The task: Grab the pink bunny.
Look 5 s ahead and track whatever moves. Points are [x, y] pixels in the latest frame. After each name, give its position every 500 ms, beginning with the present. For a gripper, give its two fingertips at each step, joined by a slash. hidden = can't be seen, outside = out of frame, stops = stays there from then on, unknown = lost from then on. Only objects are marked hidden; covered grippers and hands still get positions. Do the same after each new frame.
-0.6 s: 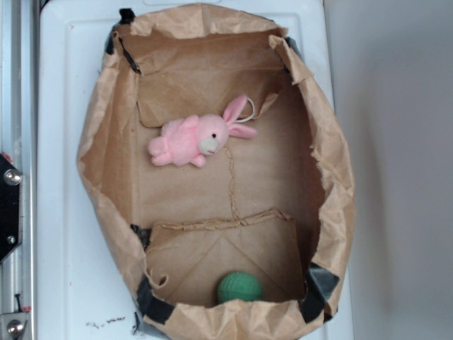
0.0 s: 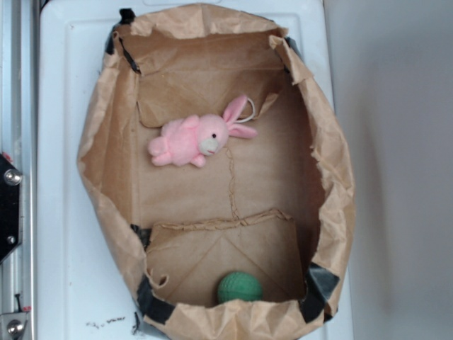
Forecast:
black robot gripper: outside outside [202, 194]/[207, 106] [202, 194]/[207, 106] [211, 194]/[216, 107] [231, 197]/[234, 109] [233, 197]/[229, 109] [214, 189]/[212, 104] [192, 191]/[197, 106] [195, 190]/[194, 106] [193, 189]/[188, 108]

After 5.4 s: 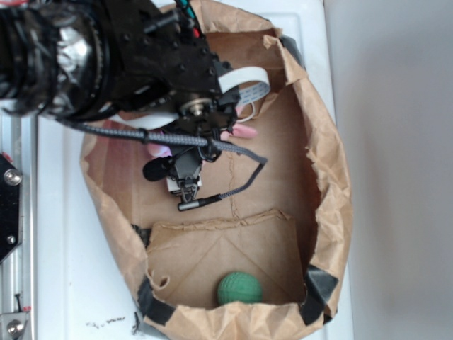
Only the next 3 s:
pink plush bunny: [199, 136] [199, 137] [200, 139] [204, 143] [208, 147] [220, 139] [239, 121]
black robot gripper: [186, 192]/[184, 112] [184, 196]/[183, 115] [186, 187]/[184, 123] [192, 177]/[190, 133] [198, 177]/[197, 137] [206, 174]/[204, 129] [225, 162]/[220, 112]

